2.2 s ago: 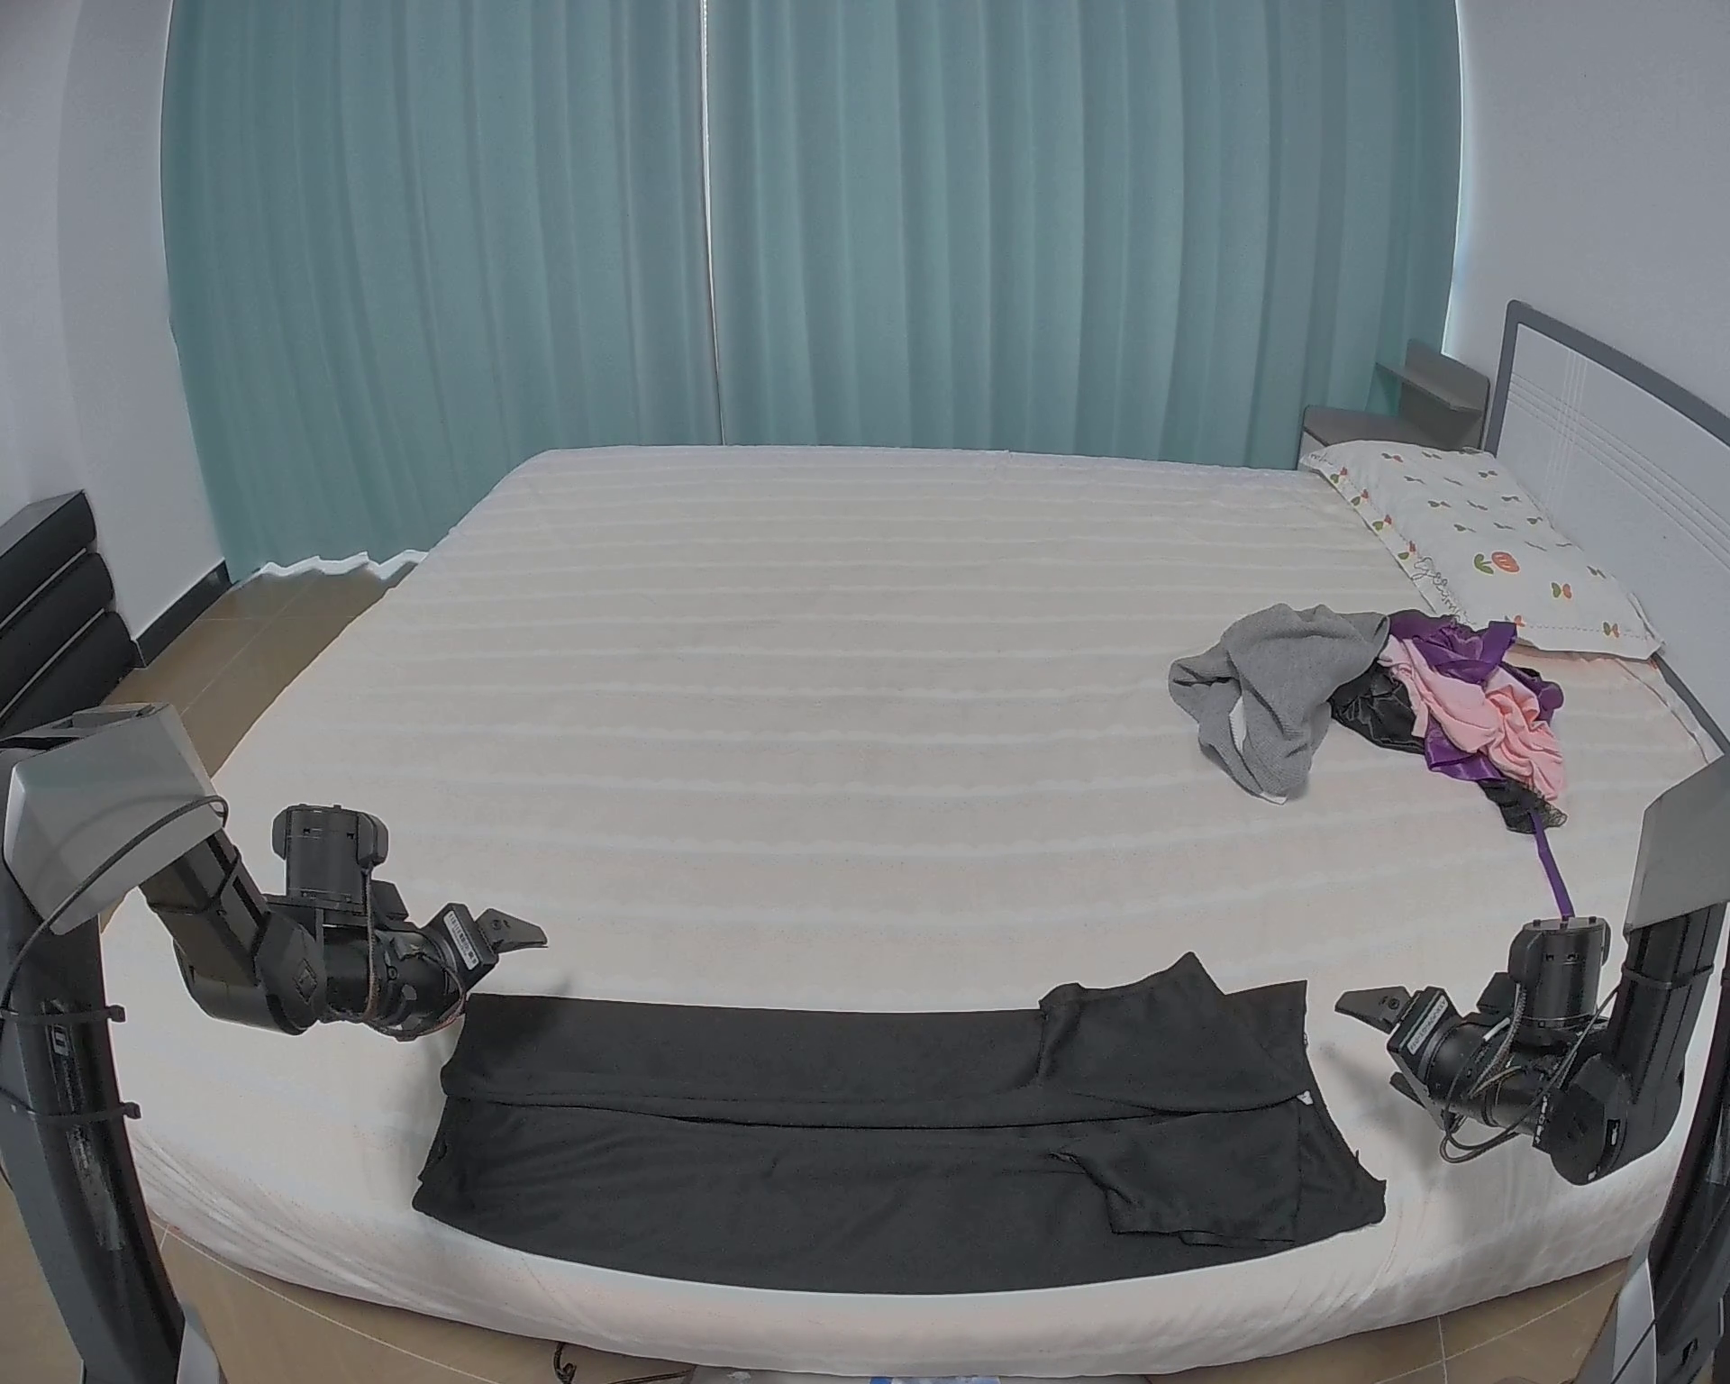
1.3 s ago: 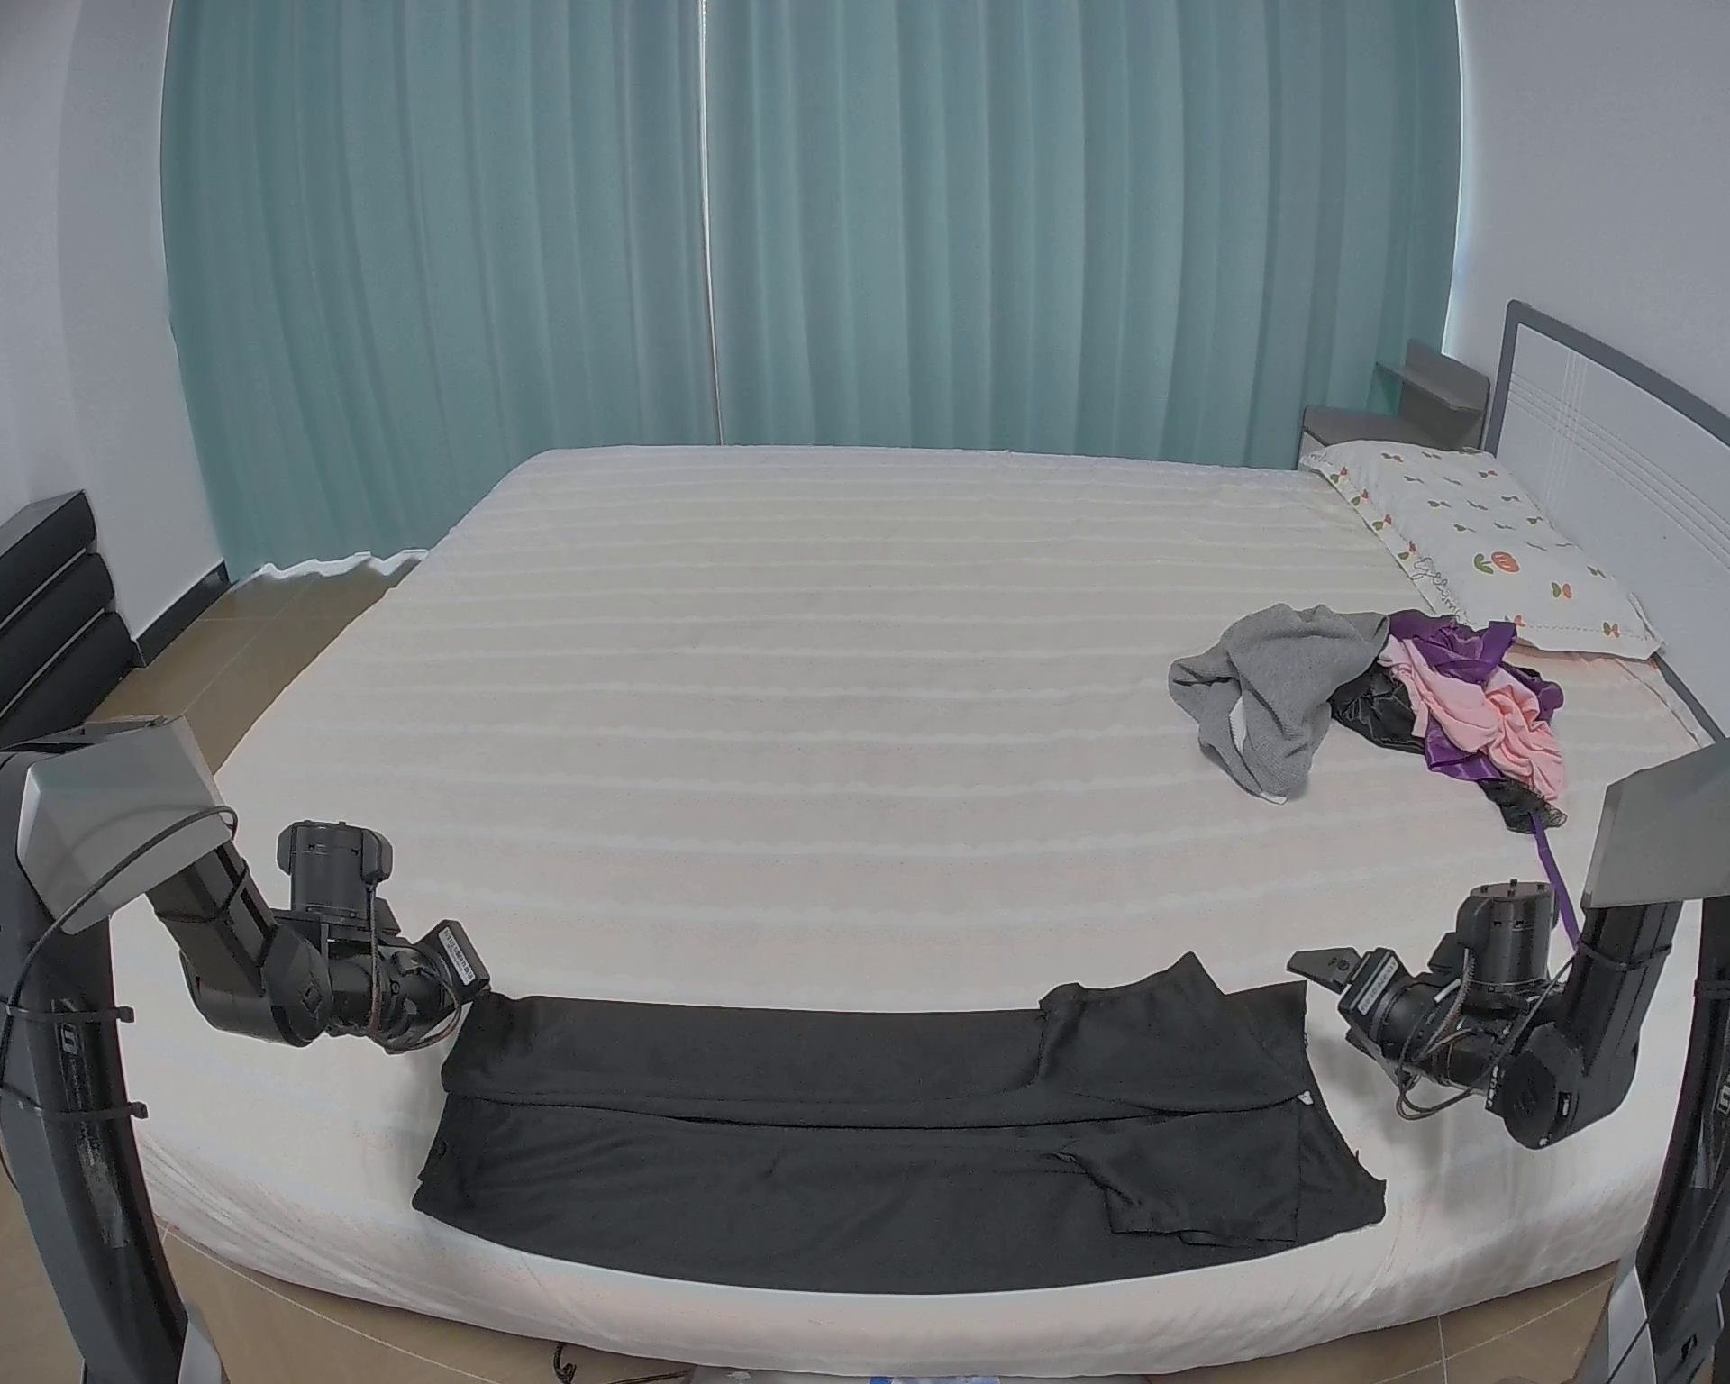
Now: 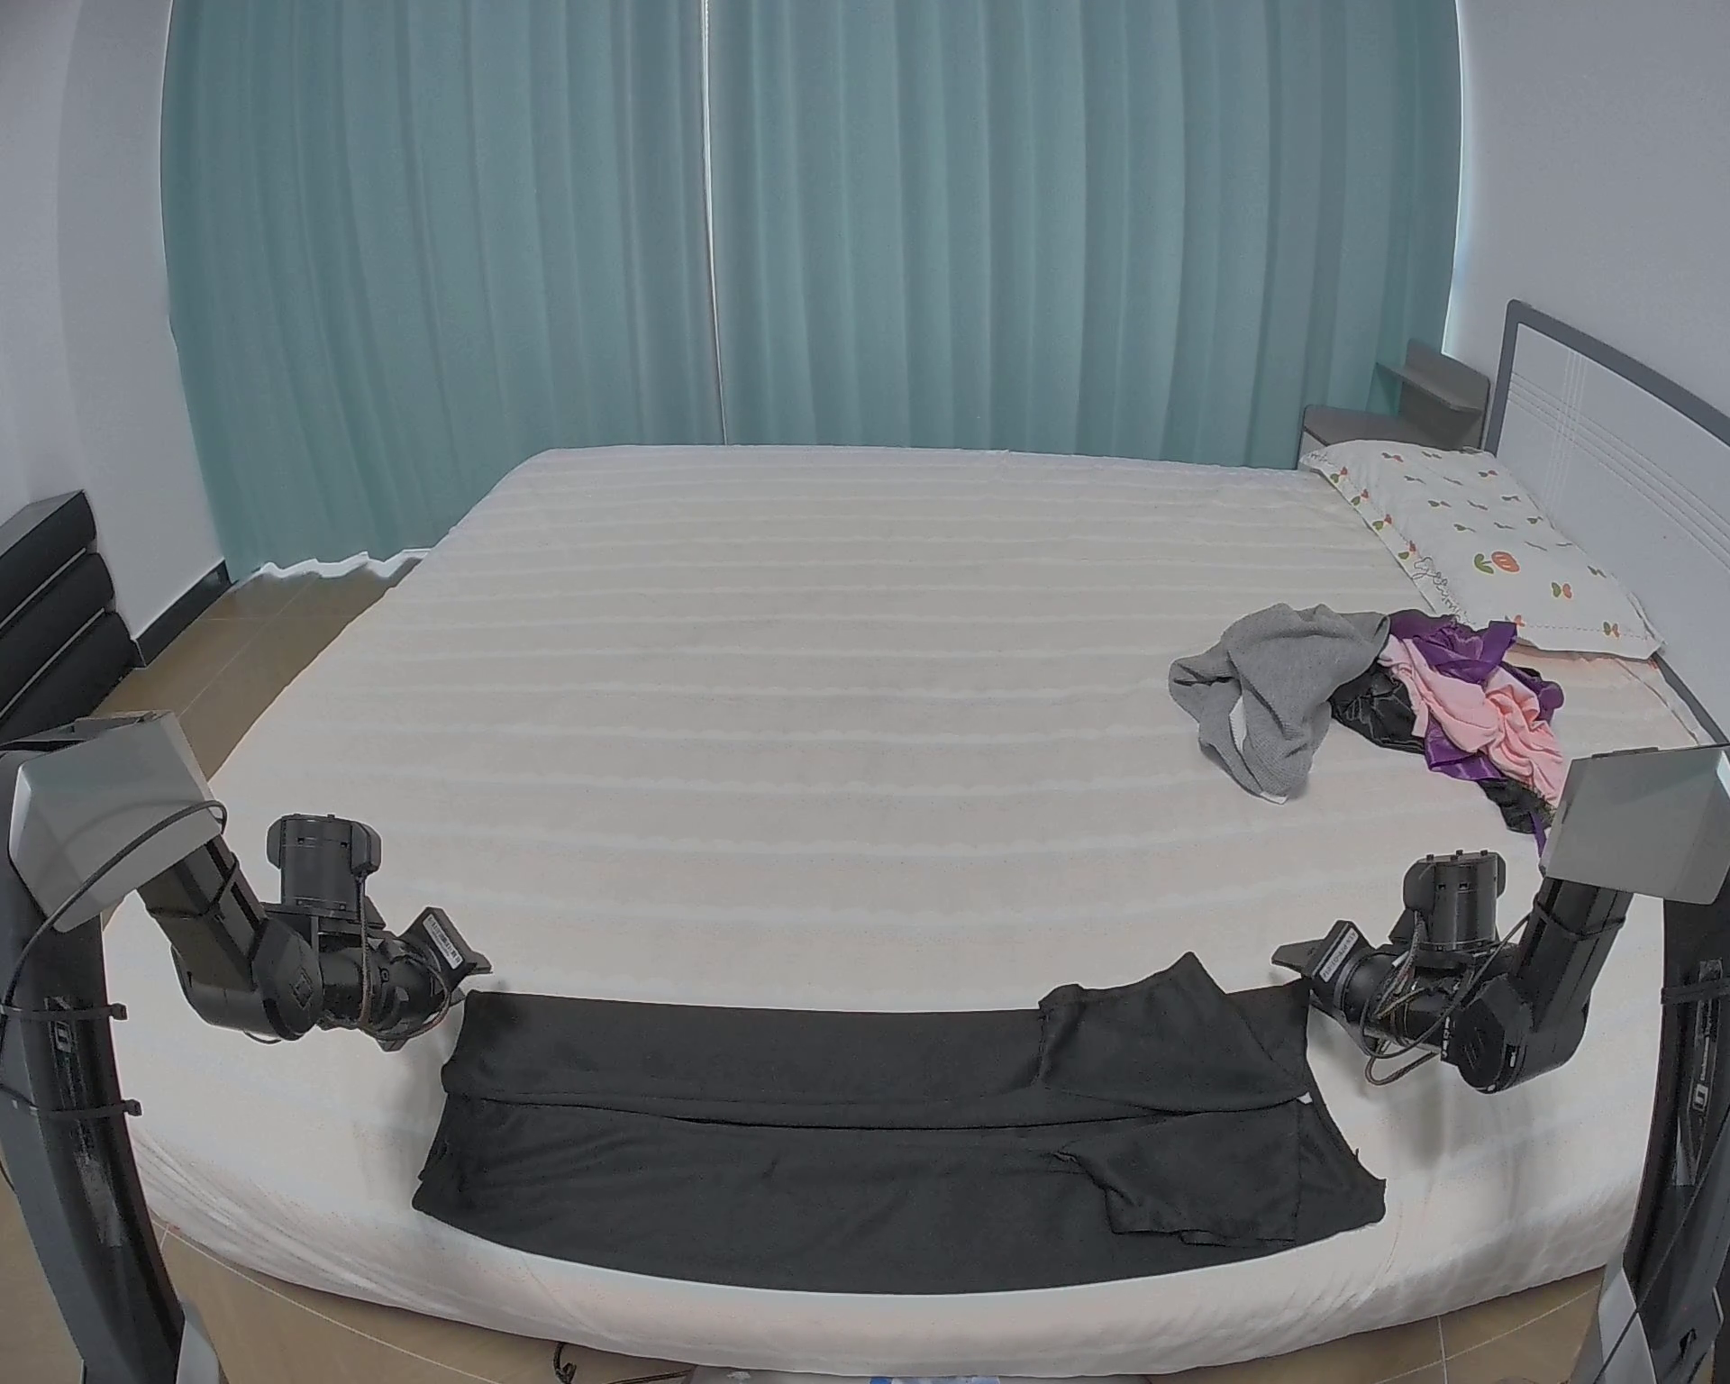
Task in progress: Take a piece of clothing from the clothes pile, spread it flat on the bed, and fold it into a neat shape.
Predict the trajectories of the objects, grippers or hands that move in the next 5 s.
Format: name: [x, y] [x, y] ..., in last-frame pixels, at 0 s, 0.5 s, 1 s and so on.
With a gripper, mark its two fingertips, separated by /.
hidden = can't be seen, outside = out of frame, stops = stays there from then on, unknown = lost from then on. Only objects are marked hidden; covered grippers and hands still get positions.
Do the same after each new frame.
black T-shirt: [903, 1135] [903, 1126] [903, 1103] [903, 1092] [903, 1092] [901, 1086] [897, 1071] [892, 1055] [876, 1046] [836, 1047] [781, 1050]
robot's left gripper: [463, 992]/[485, 970] [434, 1011]/[499, 934] [441, 1015]/[517, 961] [463, 1035]/[547, 999] [483, 1060]/[549, 1040] [502, 1039]/[509, 1036] [499, 1032]/[507, 1029] [515, 994]/[523, 991] [539, 970]/[547, 966] [636, 960]/[645, 957] [751, 936]/[762, 933]
robot's right gripper: [1281, 962]/[1312, 999] [1310, 967]/[1363, 1048] [1329, 965]/[1374, 1052] stops

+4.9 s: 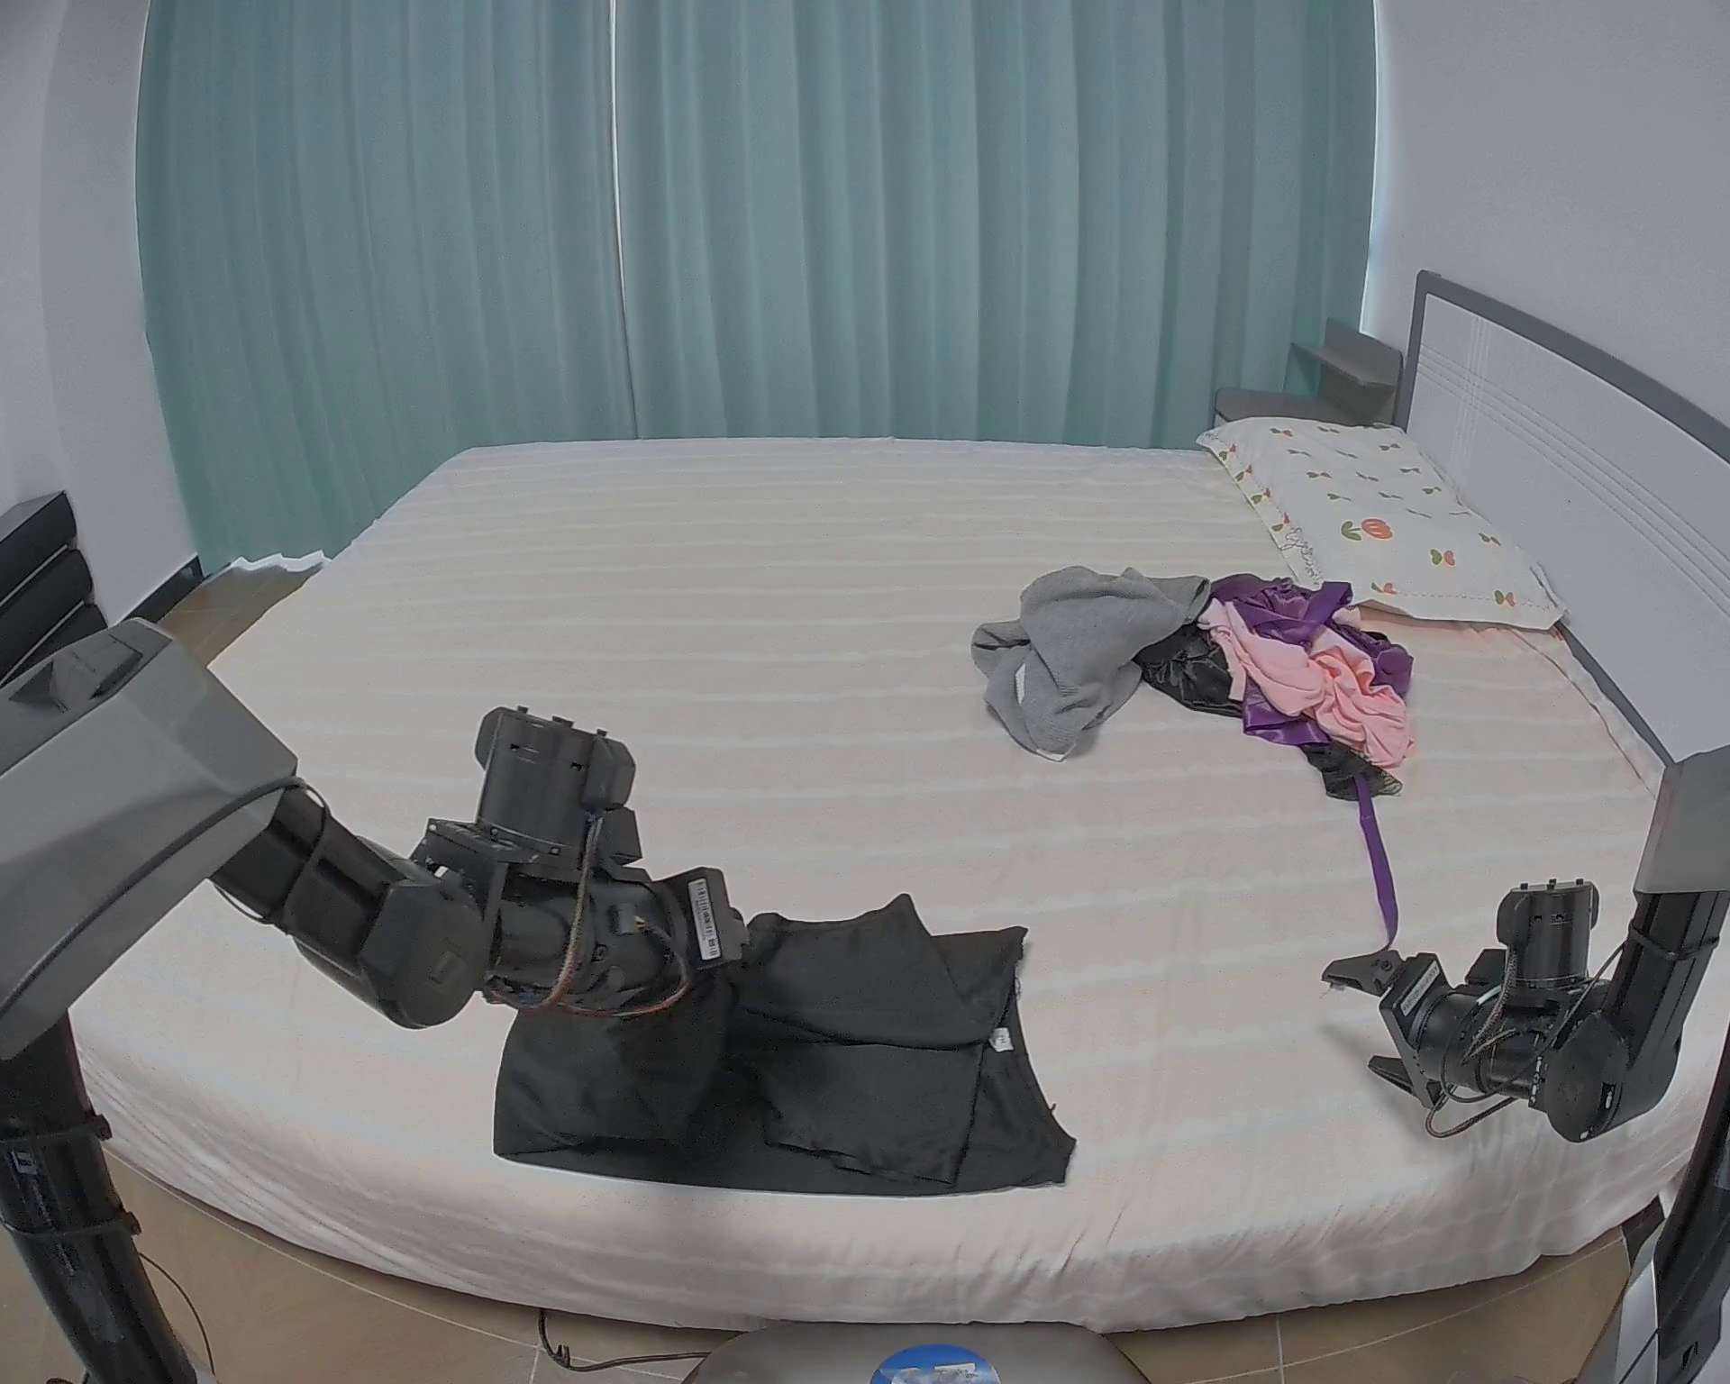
black T-shirt: [784, 1049] [772, 1057] [760, 1065] [768, 1066] [776, 1068] [866, 1072] [956, 1077] [1046, 1081] stops
robot's left gripper: [727, 940]/[737, 937] [829, 961]/[845, 957] [839, 991]/[966, 942] [701, 1017]/[802, 929] [603, 1023]/[664, 906] [575, 1037]/[633, 922] stops
robot's right gripper: [1330, 977]/[1374, 1064] [1326, 980]/[1371, 1066] [1325, 982]/[1371, 1068] [1297, 983]/[1350, 1064] [1173, 1033]/[1265, 1086] [1055, 1006]/[1170, 1048] [1026, 1037]/[1155, 1060] [1080, 1056]/[1206, 1073] [1218, 1082]/[1336, 1101] [1213, 1044]/[1314, 1078] [1145, 1075]/[1248, 1091]

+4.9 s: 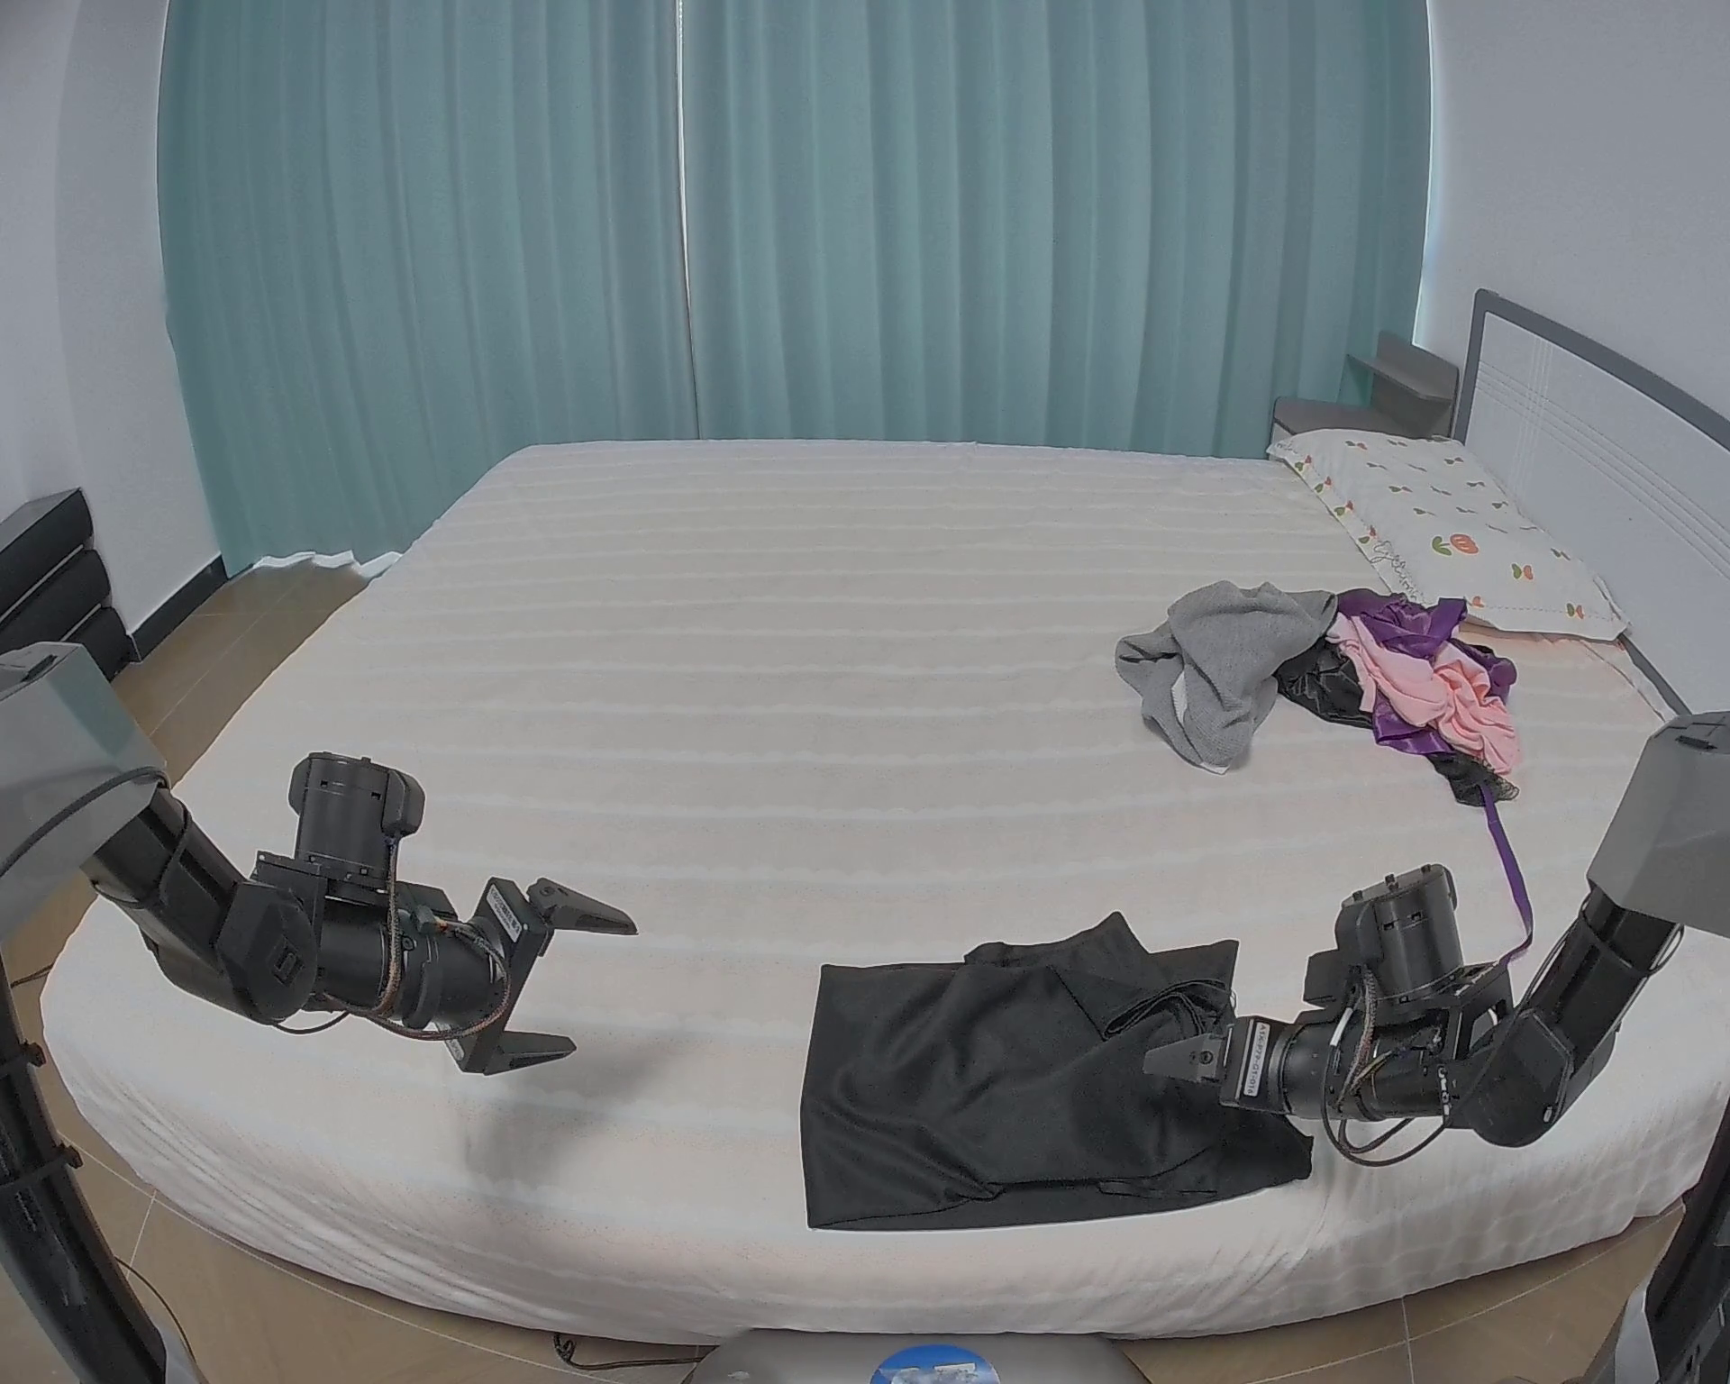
robot's left gripper: [573, 1045]/[632, 932] [573, 1045]/[632, 931] [573, 1045]/[632, 932] [573, 1045]/[632, 931] [573, 1044]/[632, 931] [573, 1045]/[632, 931] [573, 1046]/[633, 933] [573, 1045]/[633, 932] [573, 1045]/[633, 933] [593, 1030]/[664, 925] [719, 981]/[804, 888]
robot's right gripper: [1153, 1067]/[1256, 1087] [1204, 1114]/[1210, 1115] [1278, 1128]/[1283, 1128] [1250, 1078]/[1330, 1093] [1108, 1007]/[1203, 1049] [1069, 993]/[1168, 1033] [1172, 899]/[1257, 952] [1139, 909]/[1223, 950] [1171, 933]/[1189, 940] [1235, 920]/[1239, 922] [1245, 917]/[1250, 919]

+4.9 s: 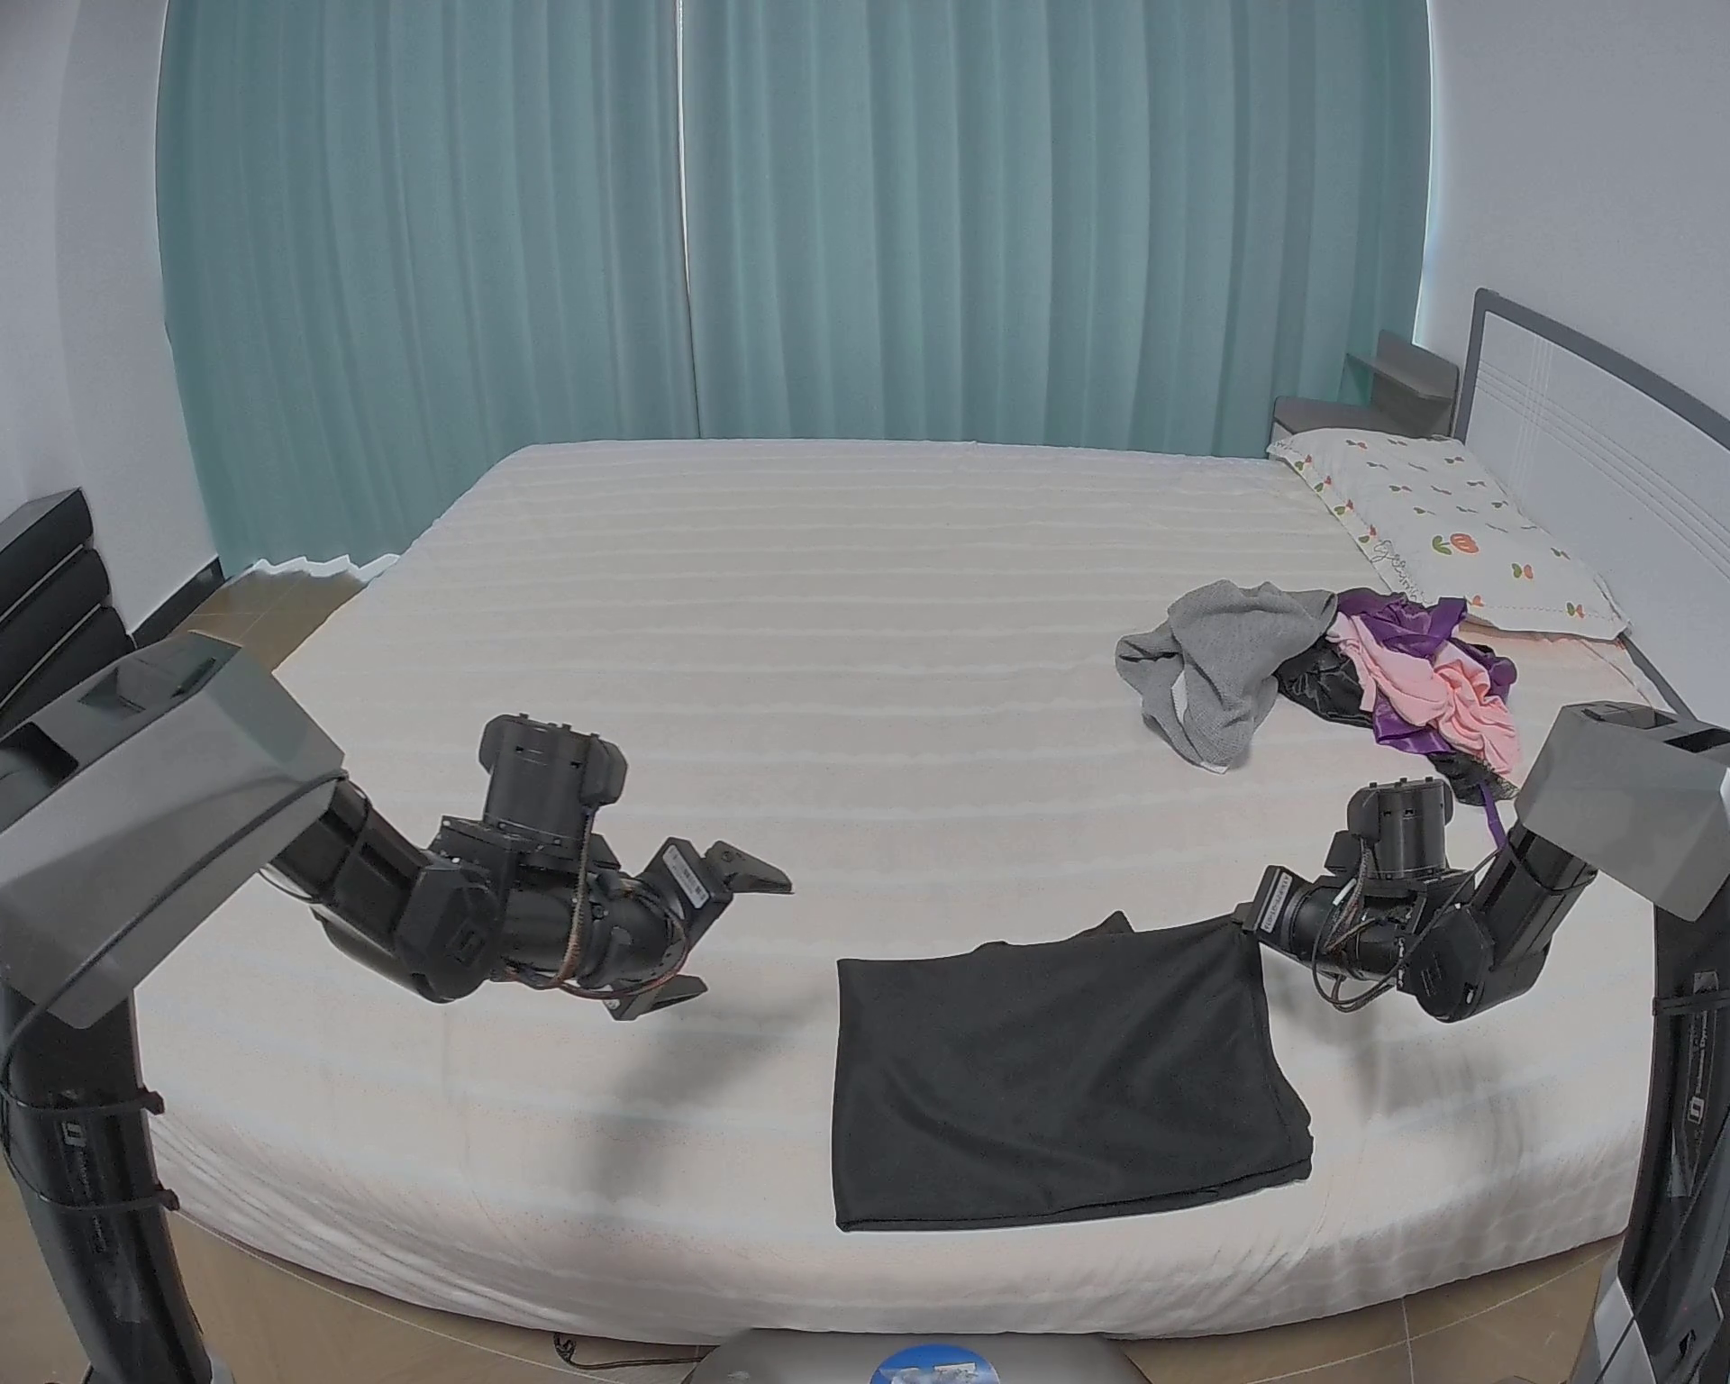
robot's left gripper: [698, 985]/[780, 888] [782, 987]/[877, 910] [817, 987]/[919, 927] [856, 966]/[866, 960] [845, 953]/[852, 949] [811, 980]/[891, 928] [759, 984]/[848, 904] [697, 1029]/[772, 928] [676, 1026]/[747, 922] stops
robot's right gripper: [1242, 918]/[1246, 920] [1245, 923]/[1249, 926] [1241, 923]/[1246, 926] [1243, 921]/[1247, 923] [1245, 916]/[1249, 919] [1213, 900]/[1275, 939] [1231, 971]/[1304, 1021] [1245, 1060]/[1314, 1090] [1246, 1110]/[1292, 1123] [1294, 1129]/[1299, 1130] [1267, 1110]/[1332, 1124]

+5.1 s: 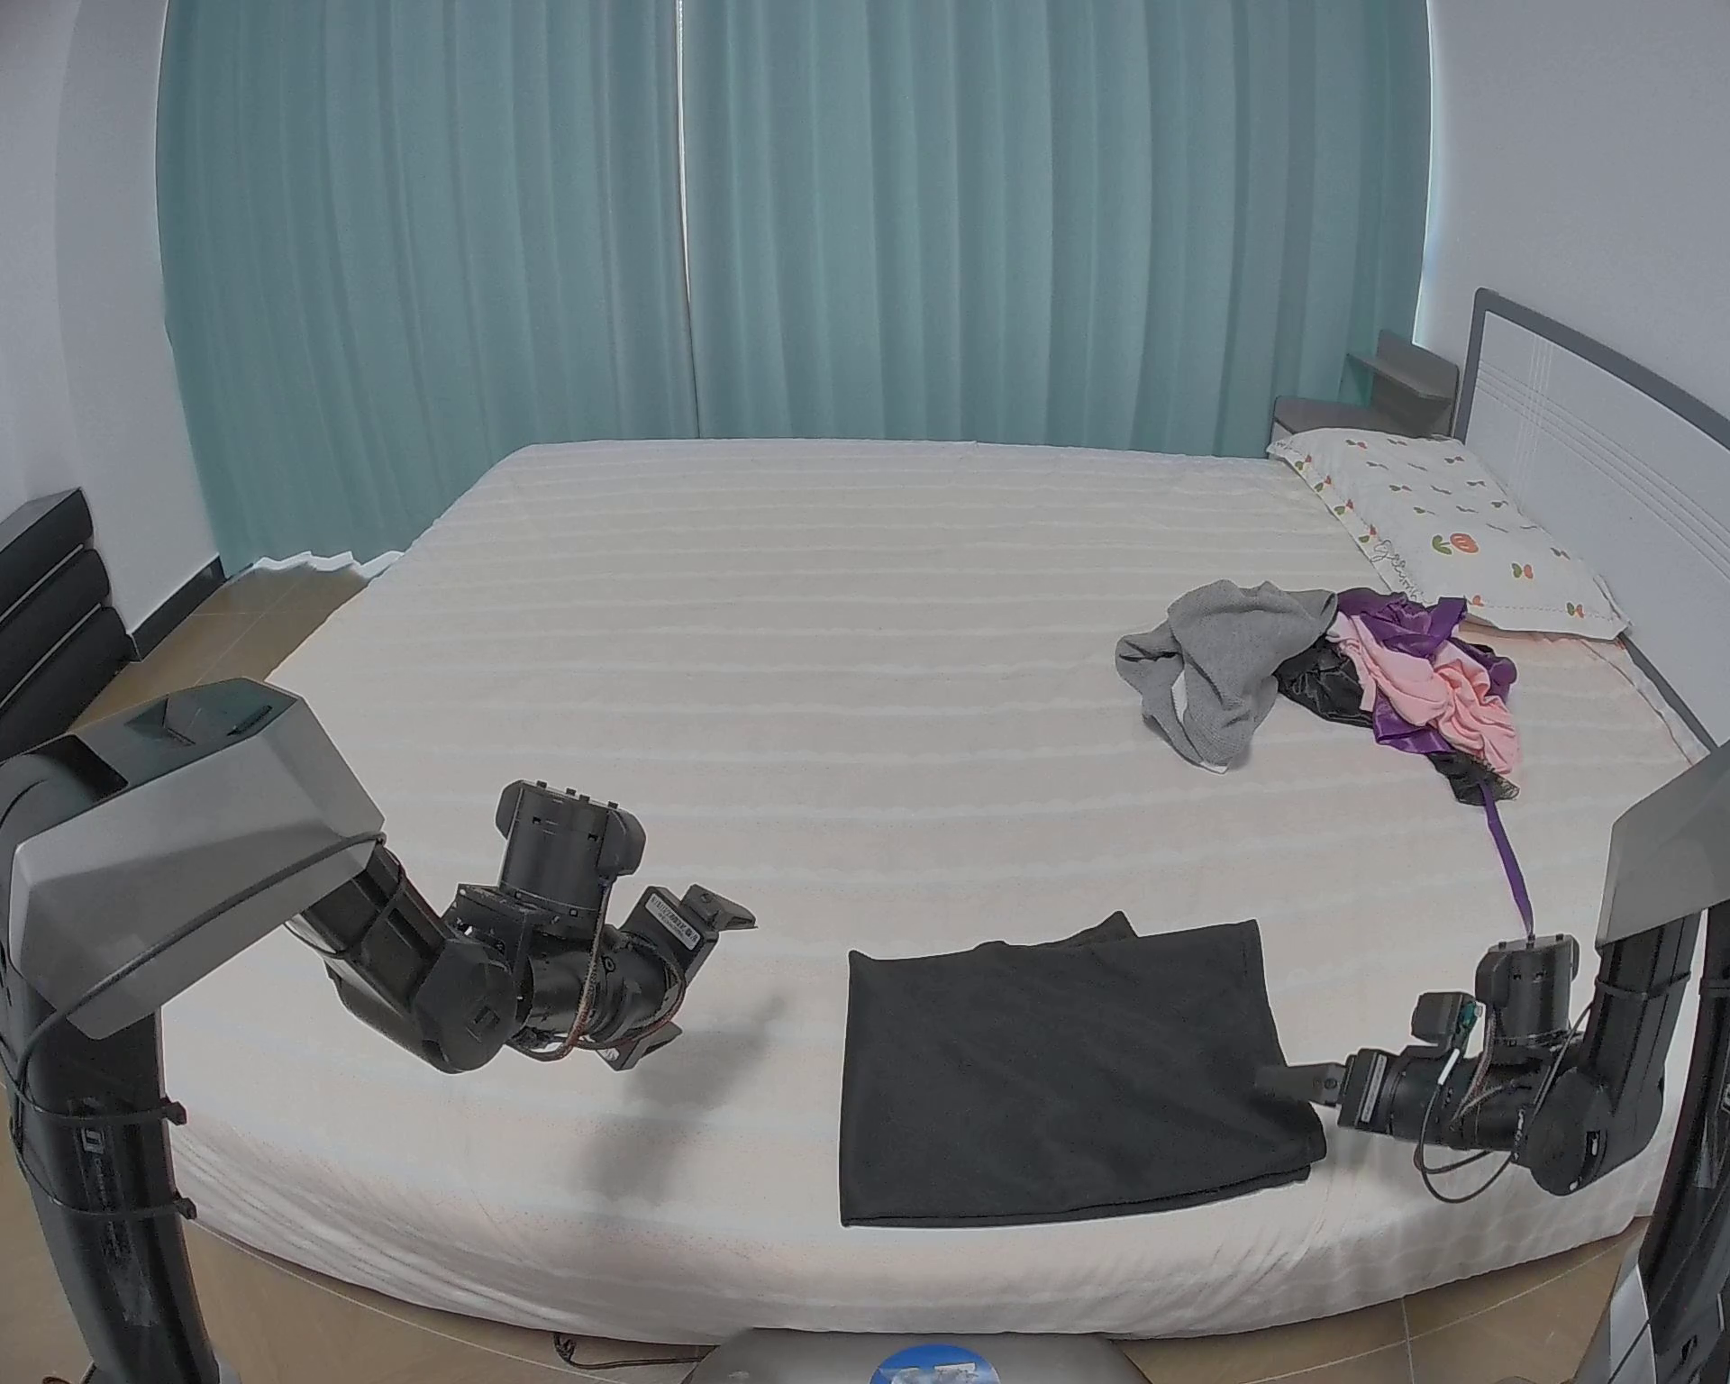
black T-shirt: [1071, 1073] [1071, 1073] [1072, 1071] [1073, 1070] [1073, 1070] [1073, 1070] [1073, 1070] [1062, 1073] [962, 1081] [951, 1098] [951, 1098]
robot's left gripper: [676, 1028]/[747, 925] [675, 1030]/[747, 927] [676, 1032]/[748, 929] [677, 1033]/[750, 931] [678, 1033]/[752, 931] [687, 1044]/[766, 945] [685, 1043]/[763, 944] [688, 1051]/[766, 953] [682, 1063]/[769, 972] [691, 1087]/[799, 1031] [702, 1091]/[813, 1049]
robot's right gripper: [1262, 1083]/[1334, 1101] [1223, 919]/[1290, 966] [1237, 919]/[1240, 921] [1258, 910]/[1262, 913] [1247, 903]/[1284, 934] [1289, 934]/[1349, 995] [1336, 930]/[1382, 1007] [1333, 965]/[1376, 1043] stops

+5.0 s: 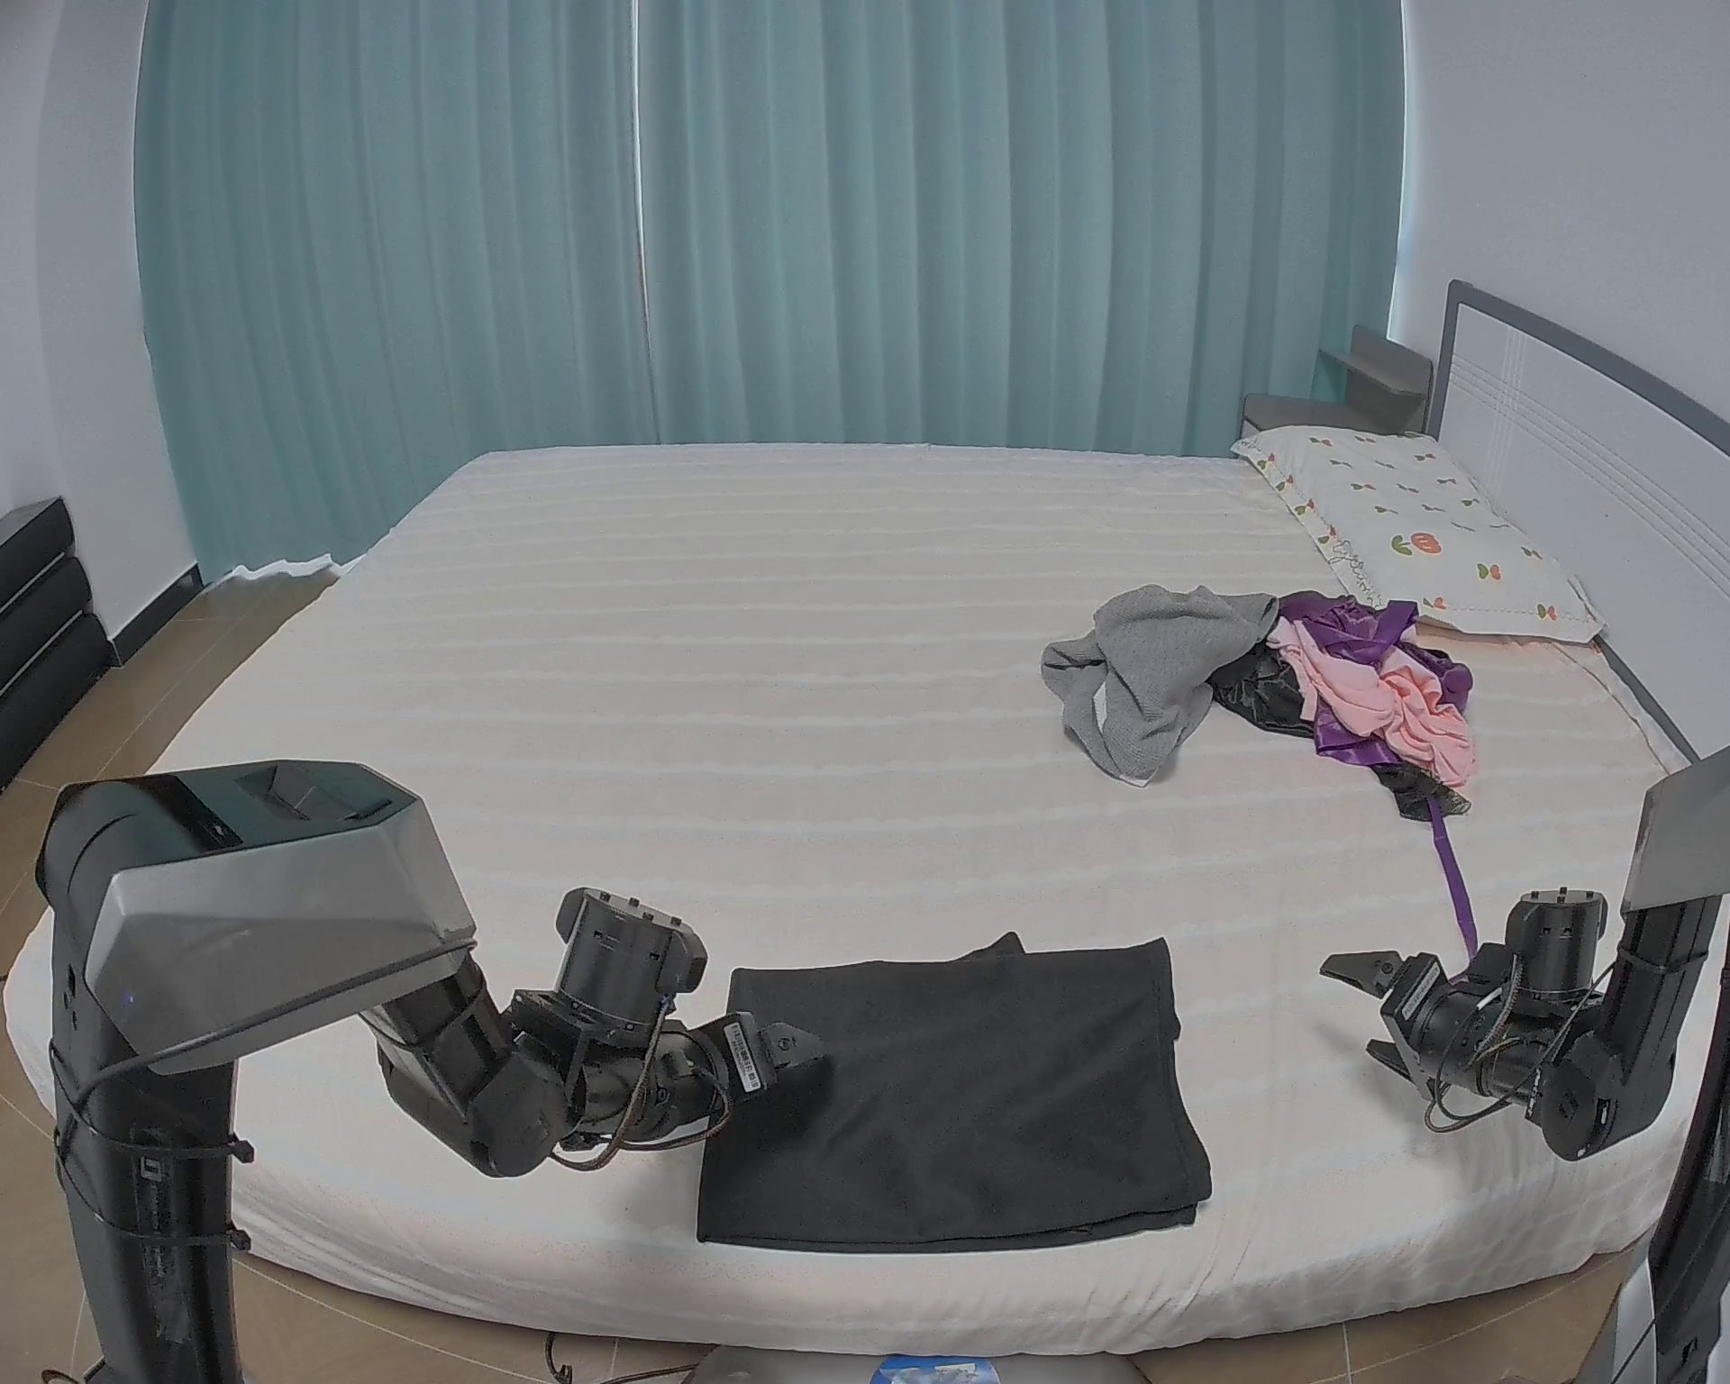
robot's left gripper: [702, 1091]/[813, 1049] [747, 1077]/[777, 1065] [753, 1082]/[760, 1079] [752, 1077]/[759, 1074] [742, 1073]/[748, 1068] [721, 1064]/[727, 1059] [708, 1058]/[715, 1053] [705, 1066]/[711, 1062] [712, 1071]/[718, 1066] [681, 1112]/[774, 1043] [624, 1100]/[712, 1015]
robot's right gripper: [1326, 972]/[1371, 1049] [1326, 973]/[1371, 1050] [1326, 973]/[1371, 1051] [1326, 975]/[1371, 1053] [1326, 978]/[1371, 1056] [1325, 980]/[1370, 1058] [1322, 982]/[1367, 1059] [1318, 981]/[1364, 1058] [1275, 997]/[1327, 1071] [1255, 1012]/[1309, 1083] [1261, 1013]/[1320, 1080]

